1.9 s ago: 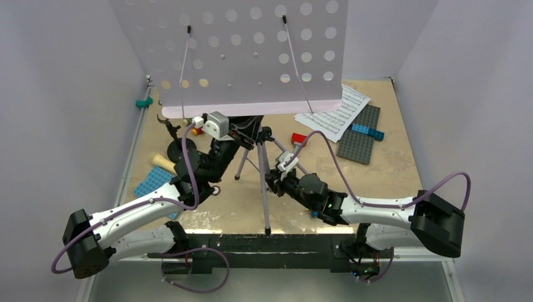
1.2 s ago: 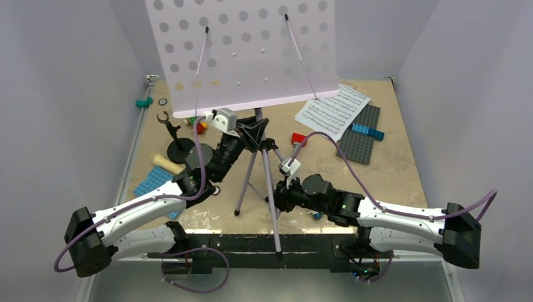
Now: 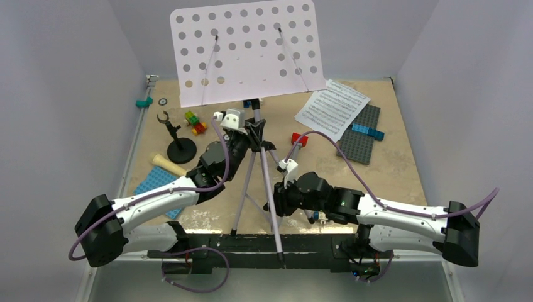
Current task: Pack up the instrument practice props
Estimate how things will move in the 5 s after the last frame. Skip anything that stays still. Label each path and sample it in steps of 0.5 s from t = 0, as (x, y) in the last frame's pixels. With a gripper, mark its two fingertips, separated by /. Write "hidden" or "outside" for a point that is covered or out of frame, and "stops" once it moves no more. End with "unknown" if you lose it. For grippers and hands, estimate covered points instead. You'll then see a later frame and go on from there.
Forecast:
lilac perforated music stand with tripod: (250, 75) (257, 91) (261, 103) (248, 131) (243, 132) stops
cream brick toy car with blue wheels: (321, 210) (322, 209) (322, 209) (322, 205) (322, 205) (322, 205) (322, 205) (322, 205) (322, 205) (322, 205) (326, 199)
robot's left gripper: (258, 118)/(264, 119) (262, 127)/(268, 129) (263, 133)/(269, 134) (272, 148)/(272, 148) (273, 149)/(273, 149) (267, 139)/(281, 145) (250, 152)/(266, 155) (243, 187)/(257, 188) (252, 195)/(258, 196) (253, 195)/(256, 195) (257, 182)/(257, 182)
robot's right gripper: (265, 205)/(268, 202) (269, 212)/(272, 209) (271, 213)/(275, 210) (272, 204)/(276, 201) (271, 203)/(275, 200) (275, 199)/(285, 193) (286, 163)/(303, 155) (269, 189)/(283, 178) (271, 192)/(276, 188) (268, 196)/(272, 193) (266, 200)/(269, 198)

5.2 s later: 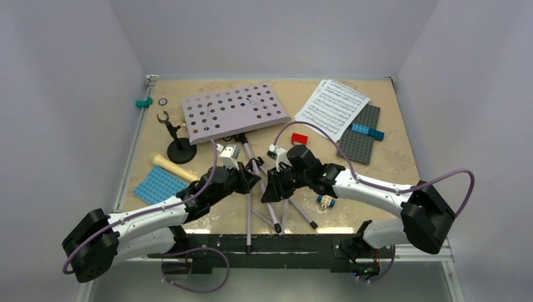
lilac perforated music stand with tripod: (242, 133) (242, 132) (238, 134) (236, 136) (243, 132) (250, 128) stops
robot's left gripper: (260, 177)/(260, 177) (255, 177)/(259, 177) (246, 177)/(259, 176) (253, 171)/(268, 170) (263, 164)/(268, 163) (262, 163)/(268, 163) (261, 165)/(271, 166) (254, 169)/(269, 169) (258, 169)/(270, 169) (251, 162)/(270, 163) (229, 148)/(252, 150)
robot's right gripper: (264, 201)/(268, 199) (263, 207)/(266, 205) (269, 205)/(282, 197) (272, 205)/(287, 196) (270, 207)/(285, 197) (272, 205)/(289, 194) (267, 209)/(284, 200) (267, 208)/(282, 200) (268, 206)/(279, 201) (271, 204)/(288, 195) (288, 182)/(307, 171)

